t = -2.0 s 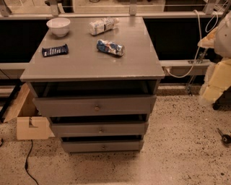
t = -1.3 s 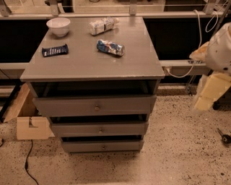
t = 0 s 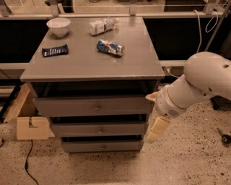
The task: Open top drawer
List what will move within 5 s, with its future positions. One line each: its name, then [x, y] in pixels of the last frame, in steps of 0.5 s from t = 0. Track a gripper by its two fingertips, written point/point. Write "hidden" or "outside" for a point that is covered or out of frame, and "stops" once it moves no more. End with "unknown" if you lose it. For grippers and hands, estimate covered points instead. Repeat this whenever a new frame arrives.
robot gripper with yellow fingers: [148, 142]/[146, 97] [141, 138]/[137, 95] [135, 131]/[129, 91] [129, 125]/[123, 87] [126, 120]/[121, 86] [126, 117]/[123, 92] [126, 110]/[126, 102] [127, 108]/[127, 103] [127, 108]/[127, 103] [127, 108]/[127, 103] [127, 116]/[127, 98]

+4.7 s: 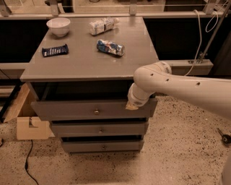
gray wooden top drawer: [95, 101] [95, 101] [95, 102] [95, 102] [95, 102] [95, 102] [94, 104] [94, 105] stops
robot gripper with yellow fingers: [127, 108]/[127, 103] [128, 120]/[127, 96] [130, 125]/[128, 90] [135, 126]/[129, 91] [136, 125]/[130, 94] [134, 120]/[131, 98] [133, 115]/[131, 103] [133, 115]/[132, 106] [133, 116]/[132, 107] [134, 119]/[131, 105] [138, 131]/[129, 101]

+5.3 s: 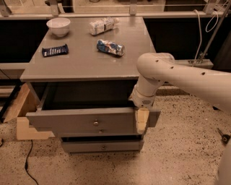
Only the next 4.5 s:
gray wooden top drawer: [94, 107] [94, 107] [94, 108] [94, 109] [93, 111] [93, 113] [92, 116] [92, 117] stops
robot gripper with yellow fingers: [140, 133]/[129, 99] [142, 134]/[128, 102] [141, 131]/[130, 106] [140, 126]/[133, 112] [140, 127]/[136, 117] [141, 129]/[138, 121] [143, 132]/[140, 125] [143, 136]/[140, 125] [145, 143]/[139, 122] [147, 148]/[139, 120]

